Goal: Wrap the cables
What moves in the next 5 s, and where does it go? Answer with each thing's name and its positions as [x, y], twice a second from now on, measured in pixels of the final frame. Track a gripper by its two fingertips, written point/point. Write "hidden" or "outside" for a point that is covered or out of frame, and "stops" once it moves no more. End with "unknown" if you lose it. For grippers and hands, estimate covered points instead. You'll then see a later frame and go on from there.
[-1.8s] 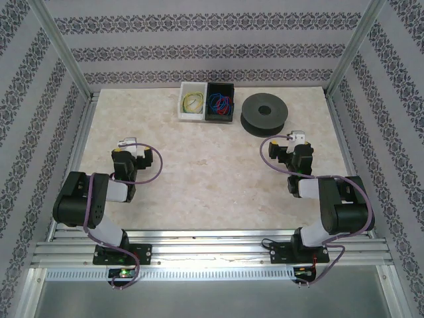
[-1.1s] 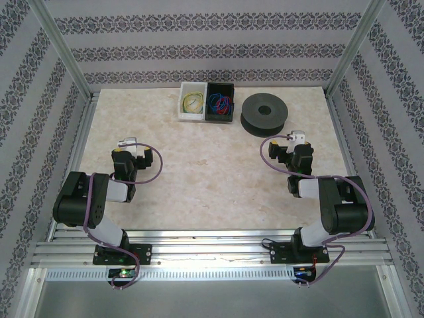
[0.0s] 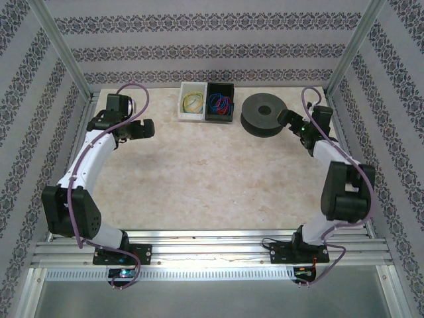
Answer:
dark grey spool: [264, 115] [264, 115] [264, 114] [267, 117] [238, 133] [213, 146] [207, 154] [204, 159] stops
robot's left gripper: [125, 132]/[148, 129] [132, 142]/[155, 141] [133, 143]/[157, 142] stops
robot's right gripper: [282, 115]/[298, 125] [277, 115]/[286, 126] [279, 114]/[281, 118] [284, 107]/[284, 107] [255, 123]/[255, 123] [215, 144]/[215, 144] [219, 148]/[220, 148] [222, 133]/[238, 136] [211, 88]/[227, 89] [209, 92]/[221, 94] [211, 96]/[223, 98]

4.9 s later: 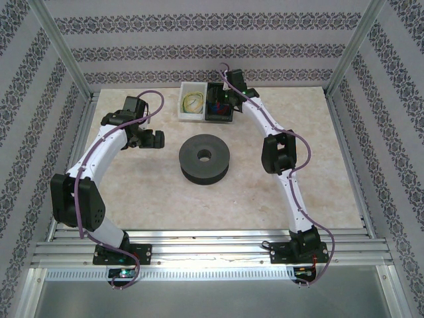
blue cable: [217, 103] [217, 103] [217, 103] [217, 103] [217, 102] [217, 93] [209, 97] [199, 107] [195, 110] stops
robot's left gripper: [135, 143]/[159, 143] [135, 143]/[159, 144] [135, 143]/[159, 144] [135, 143]/[159, 144] [135, 143]/[159, 144] [135, 142]/[159, 143] [147, 139]/[170, 140] [172, 115]/[190, 118] [190, 115]/[203, 119] [189, 114]/[201, 118] [187, 114]/[197, 118]
robot's right gripper: [211, 96]/[223, 98] [209, 98]/[220, 100] [211, 98]/[218, 100] [214, 99]/[215, 99] [215, 96]/[215, 96] [216, 86]/[216, 86] [209, 90]/[209, 90] [204, 104]/[204, 104] [196, 107]/[196, 107] [195, 106]/[195, 106] [193, 106]/[193, 106]

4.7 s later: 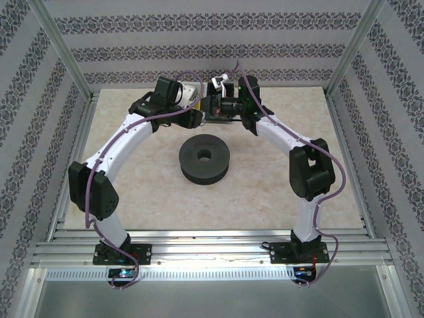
blue cable: [195, 110] [194, 110] [194, 109] [192, 110] [194, 110] [202, 113] [203, 114] [205, 113] stops
robot's left gripper: [187, 114]/[199, 118] [188, 115]/[195, 118] [194, 119]/[194, 119] [194, 118]/[194, 118] [196, 117]/[196, 117] [203, 118]/[203, 118] [204, 118]/[205, 118] [205, 117]/[205, 118] [202, 118]/[202, 118] [158, 112]/[158, 112] [111, 105]/[112, 105]
robot's right gripper: [194, 105]/[194, 106] [193, 107]/[193, 107] [192, 107]/[192, 107] [191, 106]/[192, 107] [225, 105]/[229, 108] [215, 117]/[219, 120] [210, 115]/[213, 117] [207, 116]/[208, 116] [229, 115]/[229, 115] [269, 112]/[269, 112] [308, 115]/[308, 115]

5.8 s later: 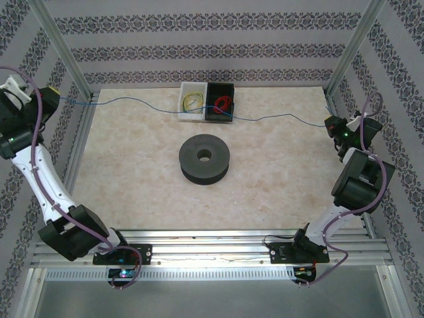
blue cable: [196, 109] [182, 107] [168, 106] [177, 107] [185, 113] [182, 119] [182, 121] [182, 121] [183, 120] [184, 120] [188, 125]
robot's left gripper: [54, 92]/[54, 91] [31, 98]/[31, 98] [24, 99]/[24, 98] [90, 89]/[90, 89] [80, 81]/[80, 81] [82, 84]/[82, 84] [83, 85]/[83, 85] stops
robot's right gripper: [327, 118]/[327, 118] [326, 114]/[326, 114] [303, 102]/[303, 106] [273, 106]/[280, 112] [277, 112]/[287, 118] [271, 113]/[282, 117] [273, 105]/[283, 108] [272, 111]/[281, 112] [278, 113]/[282, 114] [282, 112]/[282, 112] [283, 121]/[283, 121]

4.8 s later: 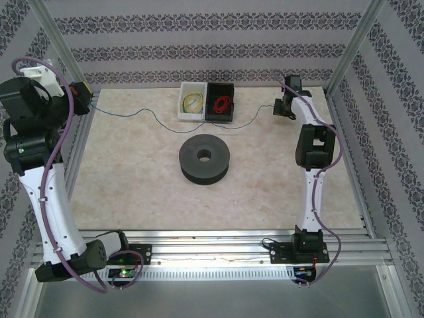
blue cable: [184, 121] [190, 125] [182, 110] [179, 101] [181, 101] [187, 121] [195, 142] [204, 126] [211, 125] stops
robot's left gripper: [85, 85]/[85, 85] [75, 89]/[75, 89] [36, 86]/[36, 86] [11, 82]/[11, 82] [8, 77]/[8, 77] [81, 81]/[81, 81] [117, 94]/[117, 94] [114, 91]/[115, 91] [119, 89]/[119, 89] stops
robot's right gripper: [282, 112]/[282, 112] [302, 118]/[302, 118] [311, 114]/[311, 114] [334, 117]/[334, 117] [335, 119]/[335, 119] [295, 103]/[295, 103] [277, 109]/[278, 110] [273, 108]/[282, 113] [194, 105]/[207, 95] [156, 127]/[162, 111] [147, 132]/[150, 119]

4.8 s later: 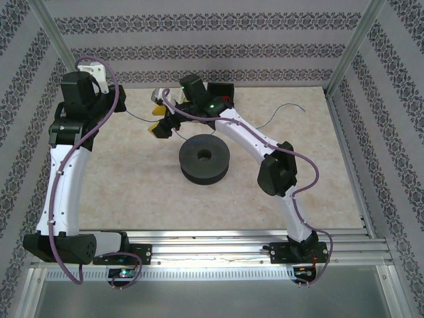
dark grey spool: [204, 159] [204, 159] [204, 159] [204, 159] [204, 159] [204, 159] [204, 159] [205, 159] [210, 159] [215, 160] [213, 157]
blue cable: [213, 125] [212, 129] [200, 161] [200, 150] [200, 140] [205, 131] [210, 123] [213, 116] [213, 119] [213, 121] [215, 123]
robot's left gripper: [120, 89]/[121, 89] [120, 89]/[121, 89] [118, 89]/[118, 89] [106, 92]/[121, 91] [107, 107]/[130, 105] [124, 135]/[144, 132] [144, 151]/[161, 147] [172, 157]/[185, 153] [183, 151]/[192, 147] [194, 149]/[198, 148] [194, 145]/[194, 145]
robot's right gripper: [150, 130]/[154, 115] [148, 127]/[150, 122] [149, 118]/[149, 118] [153, 114]/[153, 114] [169, 84]/[169, 84] [171, 74]/[171, 73] [165, 74]/[165, 74] [160, 84]/[160, 84] [159, 86]/[159, 86] [160, 87]/[160, 87] [164, 93]/[164, 93]

